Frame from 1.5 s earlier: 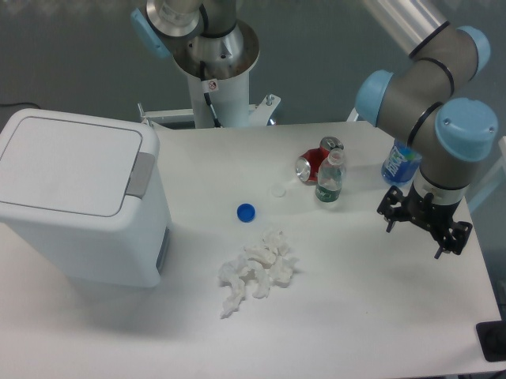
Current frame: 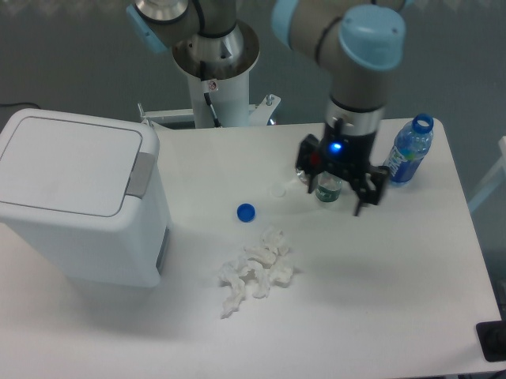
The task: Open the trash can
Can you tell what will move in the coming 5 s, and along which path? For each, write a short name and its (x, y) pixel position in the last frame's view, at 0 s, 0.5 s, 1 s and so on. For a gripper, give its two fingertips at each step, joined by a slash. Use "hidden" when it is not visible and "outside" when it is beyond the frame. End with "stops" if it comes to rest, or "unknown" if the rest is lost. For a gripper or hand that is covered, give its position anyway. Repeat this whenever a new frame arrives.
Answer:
white trash can lid: (66, 166) (66, 166) (66, 166) (66, 166) (66, 166) (66, 166) (66, 166) (66, 166) (58, 158) (25, 133) (8, 133)
gripper: (359, 211)/(314, 188) (275, 204)/(268, 201) (201, 198)/(201, 198) (154, 180)/(154, 180) (130, 178)/(130, 178) (134, 179)/(134, 179) (138, 180)/(138, 180) (143, 180)/(143, 180) (143, 180)/(143, 180) (144, 180)/(144, 180) (174, 185)/(135, 167)

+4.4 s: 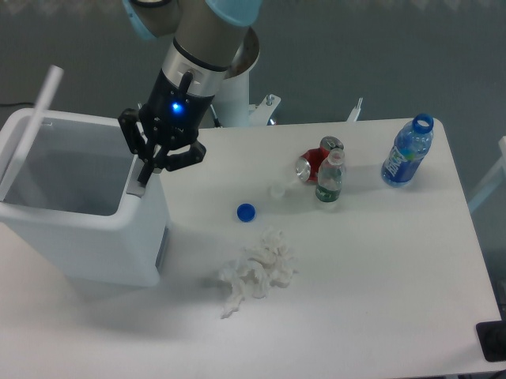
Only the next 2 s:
white trash can lid: (30, 133) (8, 133) stops
gripper: (144, 180)/(144, 180) (157, 182)/(142, 175) (234, 194)/(175, 173) (310, 220)/(253, 201) (361, 241)/(314, 222)

